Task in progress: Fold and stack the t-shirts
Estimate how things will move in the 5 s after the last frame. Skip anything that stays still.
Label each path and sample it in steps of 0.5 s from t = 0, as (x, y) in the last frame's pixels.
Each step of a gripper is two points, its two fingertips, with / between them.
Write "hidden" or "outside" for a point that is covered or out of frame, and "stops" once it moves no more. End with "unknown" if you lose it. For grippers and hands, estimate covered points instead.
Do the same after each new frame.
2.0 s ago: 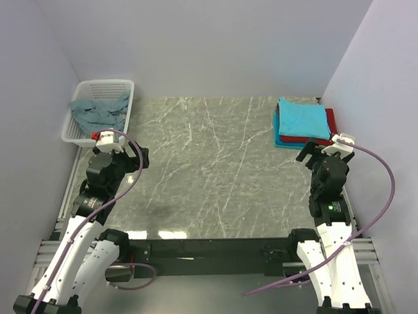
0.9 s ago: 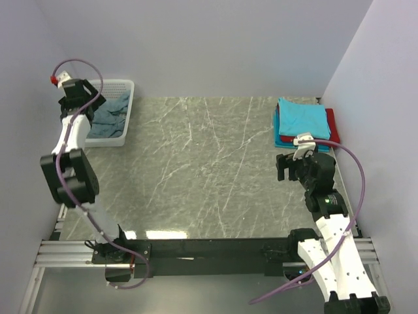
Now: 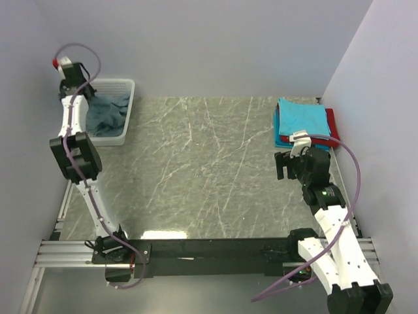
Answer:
grey-blue t-shirt: (103, 114) (111, 81) (171, 131) (196, 171) (198, 175) (198, 175) (200, 166) (194, 126) (209, 171) (218, 170) (219, 164)
robot's left gripper: (88, 92)/(88, 92) (69, 5)/(69, 5) (172, 85)/(173, 85) (160, 123)/(178, 125) (167, 163)/(180, 173) (180, 169)/(192, 176) (181, 160)/(181, 160) (100, 105)/(100, 105) (114, 106)/(114, 106) (167, 76)/(171, 76) (156, 81)/(176, 81)
robot's right gripper: (276, 164)/(298, 157) (278, 162)/(300, 155) (281, 160)/(303, 154) (267, 169)/(285, 157) (234, 169)/(239, 157) (218, 172)/(224, 164) (222, 136)/(222, 136) (282, 72)/(282, 72) (311, 100)/(311, 100) (272, 98)/(274, 97) (261, 132)/(272, 121)

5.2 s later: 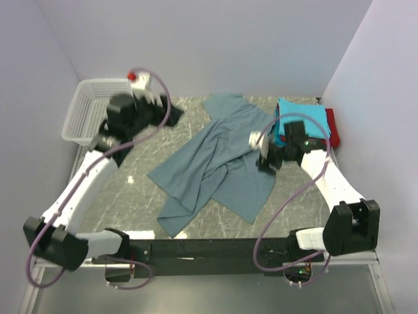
grey-blue t-shirt: (219, 164) (218, 162) (217, 161) (221, 162) (223, 164) (223, 164) (225, 168) (232, 178) (232, 178) (232, 178) (224, 178)
robot's left gripper: (166, 109)/(182, 111) (163, 177)/(177, 170) (163, 180)/(170, 174) (143, 143)/(146, 141) (131, 125)/(150, 123) (137, 166)/(154, 161) (147, 179)/(154, 174) (165, 173)/(167, 173) (165, 191)/(173, 185) (177, 209)/(178, 207) (143, 160)/(143, 160)
robot's right gripper: (257, 171)/(260, 156) (256, 215)/(251, 201) (250, 210)/(250, 210) (290, 204)/(290, 204) (267, 196)/(266, 175) (210, 209)/(203, 195) (203, 205)/(203, 205) (234, 233)/(234, 233) stops

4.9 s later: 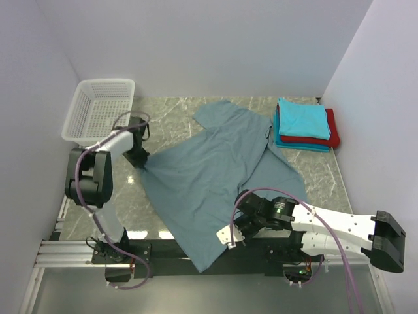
grey-blue t-shirt: (223, 179) (224, 175) (227, 175) (227, 175) (226, 175) (217, 186) (220, 189) (220, 190) (219, 193) stops
robot's left gripper: (143, 167)/(143, 167) (145, 128)/(145, 128) (134, 126)/(152, 119) (182, 200)/(196, 199) (176, 217)/(186, 213) (153, 212)/(163, 203) (160, 158)/(177, 153) (145, 159)/(159, 158) stops
robot's right gripper: (234, 234)/(234, 234) (226, 253)/(217, 244) (241, 177)/(243, 164) (263, 202)/(263, 193) (258, 202)/(258, 202) (244, 236)/(244, 236) (249, 183)/(252, 172) (239, 147)/(240, 146) (249, 177)/(249, 177) (242, 112)/(247, 108) (237, 133)/(244, 130)

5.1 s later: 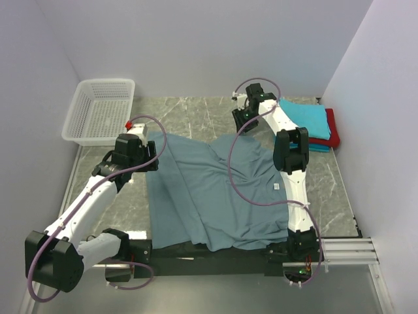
robot's left gripper: (144, 162)/(158, 161) (144, 162)/(158, 161) (144, 162)/(158, 161) (144, 162)/(159, 161) (144, 161)/(159, 160) (144, 160)/(159, 160) (144, 160)/(159, 159) (144, 160)/(159, 159) (141, 160)/(155, 159) (145, 150)/(153, 148) (146, 137)/(153, 135)
robot's right gripper: (237, 134)/(244, 131) (236, 141)/(242, 139) (237, 142)/(237, 142) (223, 181)/(226, 174) (227, 147)/(232, 142) (229, 160)/(233, 157) (237, 139)/(237, 139) (253, 104)/(269, 95) (243, 147)/(246, 144) (253, 175)/(255, 174) (258, 180)/(260, 178)

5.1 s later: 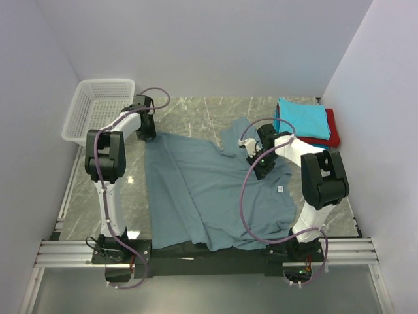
robot's left gripper: (146, 139)/(153, 138) (146, 136)/(152, 135) (147, 134)/(154, 133) (148, 132)/(154, 131) (150, 132)/(152, 132) (148, 138)/(148, 138) (143, 136)/(143, 136) (146, 136)/(146, 136) stops
robot's right gripper: (259, 179)/(260, 178) (259, 179)/(260, 178) (259, 179)/(260, 178) (259, 179)/(260, 178) (259, 179)/(260, 178) (261, 182)/(262, 181) (265, 186)/(267, 183) (251, 117)/(259, 113) (248, 123)/(256, 120) (247, 123)/(253, 121) (248, 123)/(249, 123)

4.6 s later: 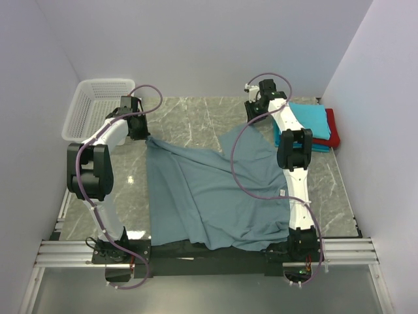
grey-blue t-shirt: (221, 194) (221, 193) (217, 179) (220, 159) (250, 188) (227, 205) (215, 198) (207, 185) (203, 166) (217, 106) (245, 186)
robot's left gripper: (148, 138)/(148, 138) (148, 138)/(148, 138) (141, 118)/(141, 118) (106, 73)/(106, 73) (17, 98)/(17, 98) (98, 92)/(98, 92) (144, 117)/(144, 117) (142, 113)/(142, 113) (134, 99)/(134, 99) (63, 92)/(63, 92) (60, 103)/(60, 103)
robot's right gripper: (247, 123)/(251, 122) (249, 123)/(249, 123) (253, 99)/(253, 99) (316, 49)/(316, 49) outside (366, 40)/(366, 40) (263, 80)/(263, 80) (244, 91)/(244, 91) (256, 68)/(256, 68) (405, 48)/(405, 48) (415, 54)/(415, 54)

